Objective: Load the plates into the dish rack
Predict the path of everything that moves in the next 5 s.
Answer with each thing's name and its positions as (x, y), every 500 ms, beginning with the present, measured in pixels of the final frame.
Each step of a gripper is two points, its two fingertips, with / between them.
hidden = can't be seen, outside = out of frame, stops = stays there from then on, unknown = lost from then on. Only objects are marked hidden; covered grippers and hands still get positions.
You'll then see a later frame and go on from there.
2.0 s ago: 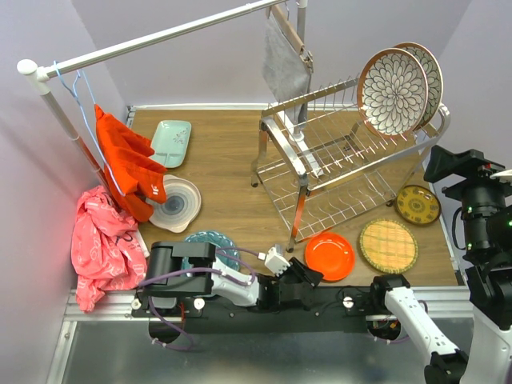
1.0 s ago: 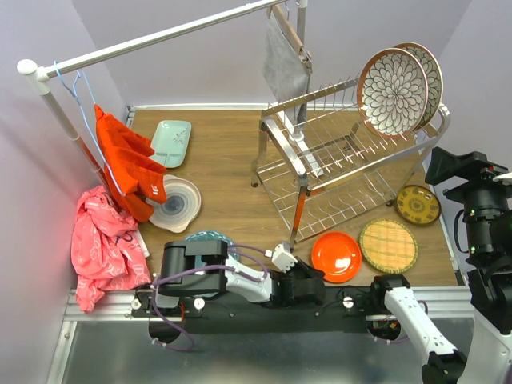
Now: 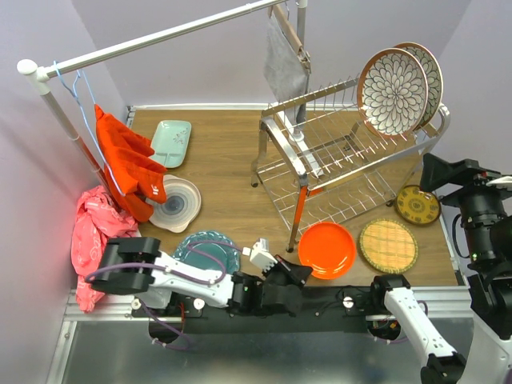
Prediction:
orange plate: (326, 250) (330, 235) (334, 219) (342, 199) (358, 156) (374, 114) (387, 79) (387, 81) (381, 94) (377, 98) (373, 100)
robot's left gripper: (309, 268)/(309, 268) (302, 256)/(302, 256) (300, 231)/(300, 231) (310, 224)/(310, 224) (300, 203)/(313, 205) (252, 175)/(271, 178) (252, 174)/(275, 179) (247, 170)/(270, 174) (243, 168)/(265, 169) (245, 170)/(267, 169) (244, 173)/(266, 172)
robot's right gripper: (428, 150)/(464, 159) (389, 181)/(423, 166) (361, 211)/(379, 188) (363, 200)/(370, 190) (375, 175)/(375, 175) (412, 102)/(412, 102) (415, 74)/(415, 74) (413, 76)/(413, 76) (406, 88)/(406, 88) (398, 92)/(398, 92) (397, 95)/(397, 95)

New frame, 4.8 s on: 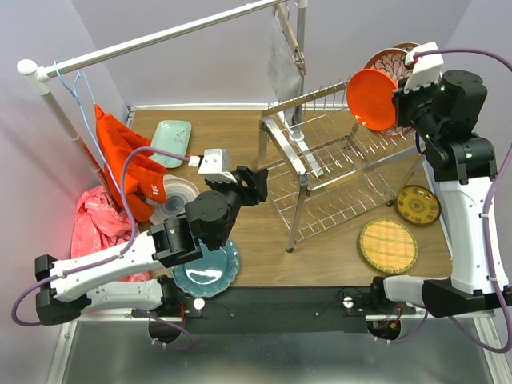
orange plate: (374, 100) (372, 101) (373, 114) stops
robot's left gripper: (245, 170)/(266, 169) (244, 173)/(265, 172) (243, 173)/(264, 171) (243, 171)/(265, 171) (242, 171)/(263, 171) (238, 174)/(260, 176) (232, 173)/(255, 175) (233, 171)/(256, 176) (233, 173)/(257, 178) (235, 173)/(258, 178) (238, 175)/(261, 179)
robot's right gripper: (397, 96)/(397, 96) (392, 98)/(393, 97) (387, 99)/(398, 96) (419, 83)/(432, 81) (475, 117)/(485, 119) (468, 161)/(476, 164) (449, 179)/(459, 186) (435, 195)/(449, 208) (430, 202)/(447, 211) (417, 221)/(443, 217) (425, 234)/(442, 216)

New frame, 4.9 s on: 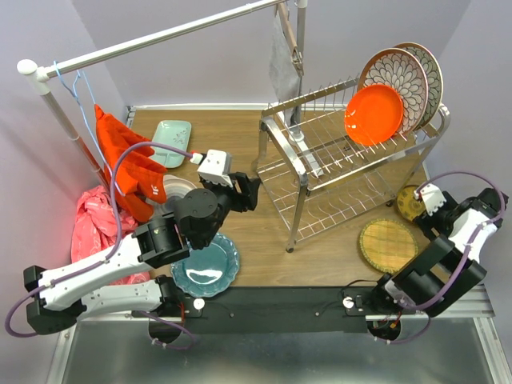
yellow patterned plate with dark rim: (418, 205) (418, 205) (418, 205) (419, 204) (424, 206) (425, 207) (430, 199) (454, 176) (480, 150) (496, 112) (486, 80)
robot's left gripper: (237, 174)/(260, 179) (241, 177)/(264, 181) (240, 178)/(263, 182) (240, 179)/(263, 182) (238, 179)/(260, 181) (236, 179)/(258, 181) (230, 173)/(253, 176) (228, 144)/(252, 150) (247, 120)/(272, 128) (277, 60)/(300, 63) (328, 59)/(343, 60)
robot's right gripper: (424, 234)/(443, 217) (422, 235)/(431, 217) (418, 235)/(426, 219) (422, 229)/(425, 222) (424, 223)/(424, 223) (420, 225)/(420, 225) (426, 217)/(426, 217) (444, 200)/(444, 200) (474, 175)/(474, 175) (494, 146)/(494, 146) (485, 118)/(485, 118)

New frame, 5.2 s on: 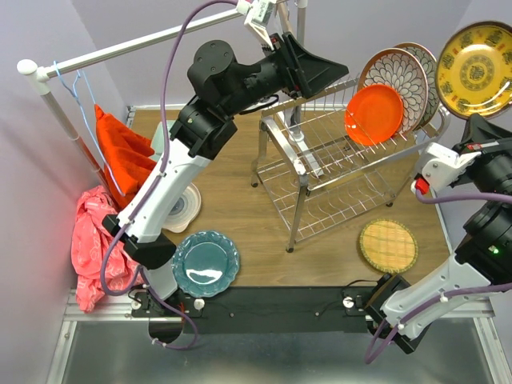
yellow patterned plate with dark rim: (478, 70) (450, 68) (440, 77) (433, 87) (429, 96) (427, 100) (430, 98) (402, 52) (371, 29) (374, 42) (391, 52)
robot's left gripper: (332, 63)/(346, 65) (349, 69)/(360, 71) (374, 75)/(383, 77) (386, 95)/(402, 92) (387, 97)/(404, 94) (396, 102)/(400, 102) (392, 99)/(394, 99) (365, 61)/(367, 61) (334, 35)/(335, 35) (335, 47)/(337, 48) (352, 49)/(353, 50)
robot's right gripper: (474, 113)/(474, 113) (451, 112)/(451, 112) (443, 117)/(443, 117) (438, 126)/(438, 126) (433, 134)/(433, 134) (432, 136)/(432, 136) (426, 142)/(434, 128) (420, 147)/(442, 112) (417, 138)/(456, 98) (447, 84)/(464, 76) (445, 67)/(459, 56)

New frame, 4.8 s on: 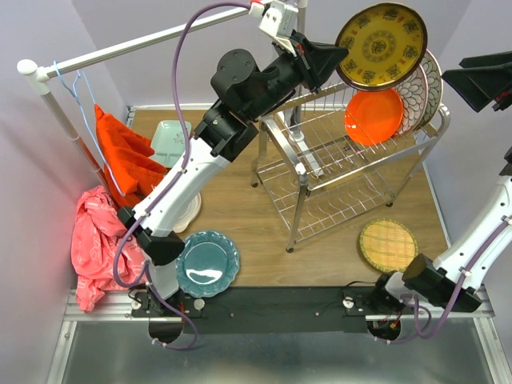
yellow patterned plate with dark rim: (382, 46) (406, 61) (418, 66) (423, 62) (389, 57) (351, 77) (350, 96) (356, 97) (353, 103) (356, 107) (359, 114)
robot's left gripper: (344, 47)/(346, 48) (368, 57)/(369, 58) (381, 66)/(383, 67) (301, 52)/(326, 58) (258, 70)/(283, 73) (231, 85)/(256, 85) (229, 101)/(252, 100) (231, 106)/(253, 104) (229, 108)/(252, 106) stops
robot's right gripper: (448, 69)/(463, 59) (442, 66)/(455, 56) (449, 61)/(449, 61) (458, 53)/(458, 53) (439, 36)/(439, 36) (371, 67)/(371, 67) (373, 87)/(373, 87) (377, 88)/(377, 88) (374, 95)/(374, 95) (378, 98)/(378, 98) (375, 103)/(380, 101)

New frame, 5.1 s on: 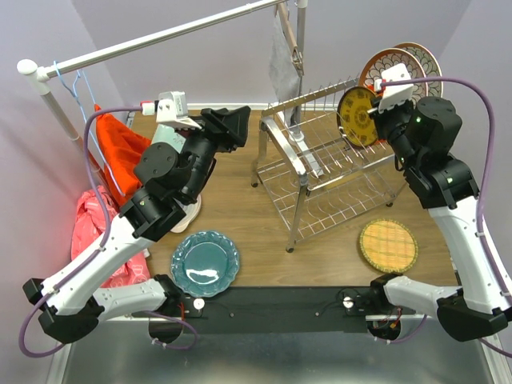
robot's left gripper: (226, 109)/(248, 106) (224, 110)/(245, 107) (222, 112)/(244, 109) (232, 114)/(255, 117) (244, 114)/(266, 122) (233, 128)/(255, 136) (246, 148)/(266, 158) (252, 157)/(271, 170) (248, 145)/(269, 162) (249, 139)/(271, 158) (252, 131)/(275, 150)
robot's right gripper: (375, 104)/(380, 101) (375, 96)/(393, 89) (382, 88)/(408, 79) (430, 93)/(457, 92) (460, 115)/(486, 121) (449, 147)/(471, 155) (430, 171)/(449, 180) (428, 172)/(450, 181) (439, 153)/(476, 169) (470, 95)/outside (501, 84)/outside

